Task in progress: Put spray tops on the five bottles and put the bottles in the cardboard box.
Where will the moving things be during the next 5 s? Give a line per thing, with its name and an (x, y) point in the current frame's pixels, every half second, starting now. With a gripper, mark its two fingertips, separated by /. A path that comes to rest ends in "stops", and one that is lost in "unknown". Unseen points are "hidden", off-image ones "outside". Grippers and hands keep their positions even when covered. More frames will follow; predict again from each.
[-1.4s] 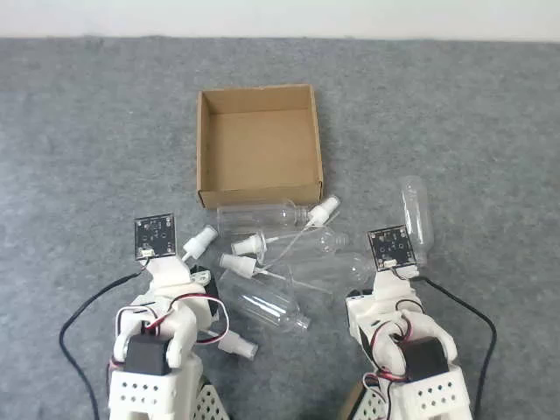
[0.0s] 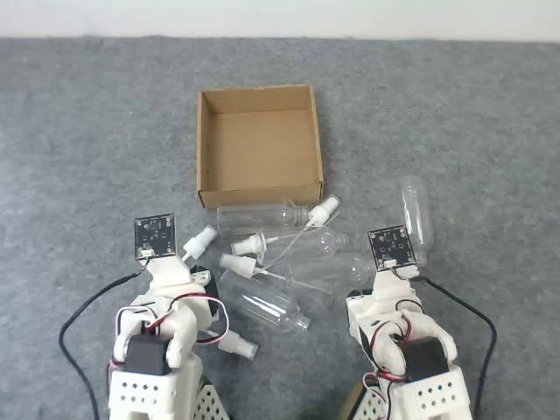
right gripper: (371, 289)/(382, 286) (371, 289)/(382, 286) (371, 289)/(382, 286) (371, 289)/(382, 286) (374, 288)/(384, 285) (393, 273)/(404, 272) (419, 244)/(443, 243) (421, 225)/(472, 215) (415, 213)/(474, 199) (400, 209)/(454, 196) (391, 210)/(442, 199)

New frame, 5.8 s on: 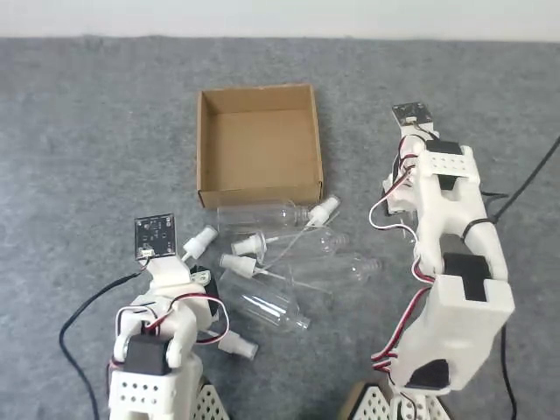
clear plastic bottle: (417, 209) (429, 205) (437, 215) (434, 218) (431, 211) (429, 215) (420, 228) (411, 241) stops
right gripper: (388, 214)/(436, 208) (403, 205)/(450, 205) (419, 203)/(461, 212) (427, 201)/(457, 222) (435, 193)/(448, 229) (440, 196)/(441, 239) (434, 207)/(437, 250) (434, 212)/(439, 252) (446, 194)/(446, 234) (433, 198)/(445, 220) (420, 206)/(442, 210)

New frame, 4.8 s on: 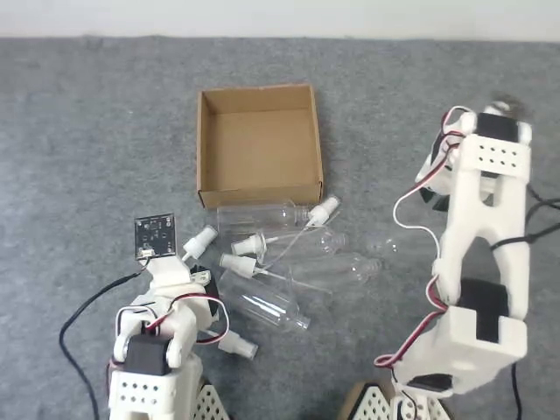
clear plastic bottle: (411, 241) (411, 241) (411, 241) (411, 241) (411, 241) (413, 241) (417, 240) (417, 232) (415, 228) (412, 229) (409, 229)
right gripper: (425, 200)/(444, 212) (413, 213)/(437, 209) (401, 227)/(430, 205) (394, 252)/(418, 217) (395, 264)/(411, 223) (396, 264)/(412, 223) (396, 261)/(419, 222) (389, 245)/(425, 217) (386, 239)/(427, 215) (387, 241)/(425, 216) (388, 243)/(423, 216)

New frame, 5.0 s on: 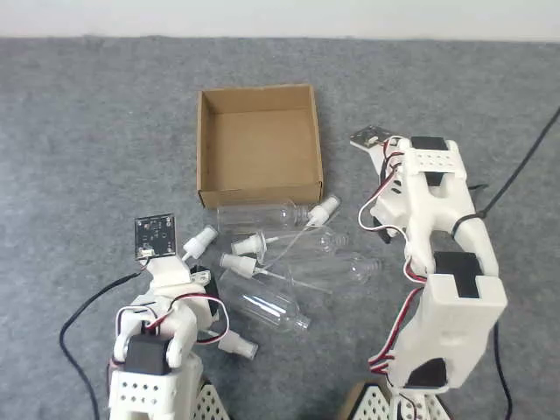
clear plastic bottle: (409, 229) (406, 232) (398, 232) (392, 228) (390, 224) (387, 222) (386, 231) stops
left gripper: (187, 270)/(196, 267) (187, 270)/(196, 267) (187, 270)/(196, 267) (187, 270)/(196, 267) (187, 270)/(196, 267) (188, 269)/(197, 267) (193, 266)/(202, 264) (191, 255)/(201, 254) (177, 238)/(185, 236) (154, 225)/(164, 226) (132, 213)/(144, 216)
right gripper: (388, 243)/(423, 216) (385, 251)/(420, 221) (375, 245)/(414, 217) (367, 231)/(410, 210) (363, 218)/(409, 204) (360, 210)/(408, 201) (358, 215)/(405, 207) stops

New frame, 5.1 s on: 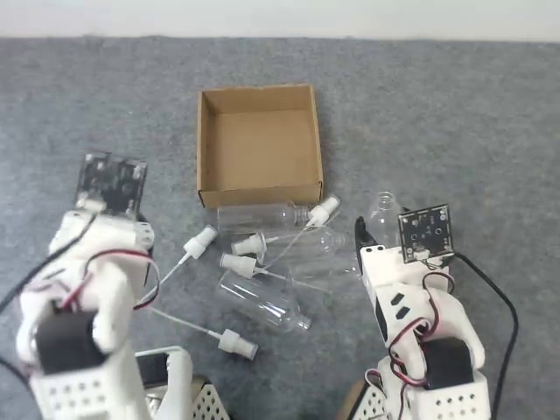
clear plastic bottle: (387, 234) (387, 234) (387, 234) (387, 234) (387, 234) (387, 234) (387, 234) (372, 238) (354, 242) (352, 240) (339, 240)
white spray top: (194, 249) (194, 249) (194, 249) (194, 249) (194, 248) (193, 248) (182, 237) (174, 219) (168, 200) (169, 165) (200, 131)
left gripper: (128, 210)/(140, 213) (146, 223)/(163, 233) (164, 237)/(186, 253) (178, 243)/(203, 261) (184, 241)/(206, 258) (187, 244)/(203, 260) (178, 236)/(195, 250) (168, 218)/(187, 228) (158, 198)/(181, 204) (157, 163)/(189, 162) (187, 131)/(223, 128)
right gripper: (360, 217)/(404, 207) (360, 217)/(404, 207) (360, 217)/(404, 207) (360, 217)/(404, 207) (360, 217)/(404, 207) (360, 217)/(404, 207) (360, 217)/(404, 207) (343, 225)/(386, 212) (321, 234)/(363, 218) (319, 233)/(360, 216) (308, 232)/(347, 213)

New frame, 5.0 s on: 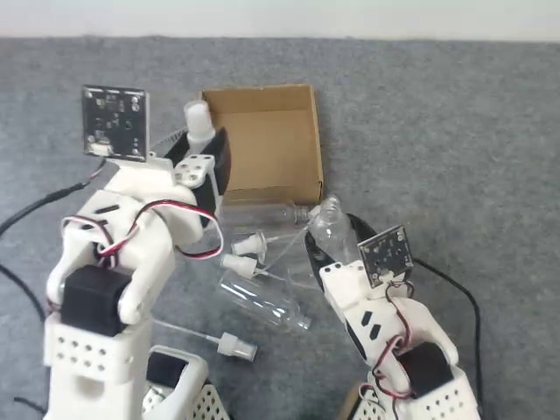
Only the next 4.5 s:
clear plastic bottle: (339, 240) (333, 239) (327, 239) (321, 238) (321, 238) (321, 238) stops
white spray top: (200, 131) (229, 124) (258, 116) (287, 108) (294, 123) (301, 139) (310, 162) (318, 184) (325, 195) (322, 193)
left gripper: (187, 131)/(223, 128) (216, 120)/(253, 118) (244, 108)/(283, 107) (272, 96)/(313, 97) (279, 112)/(319, 115) (287, 130)/(325, 134) (298, 152)/(332, 161) (308, 175)/(340, 188) (315, 187)/(345, 203) (309, 176)/(339, 190)
right gripper: (308, 232)/(347, 213) (301, 230)/(340, 210) (295, 227)/(333, 206) (288, 225)/(326, 202) (288, 225)/(326, 202) (289, 225)/(326, 202) (292, 225)/(330, 202) (295, 226)/(334, 202) stops

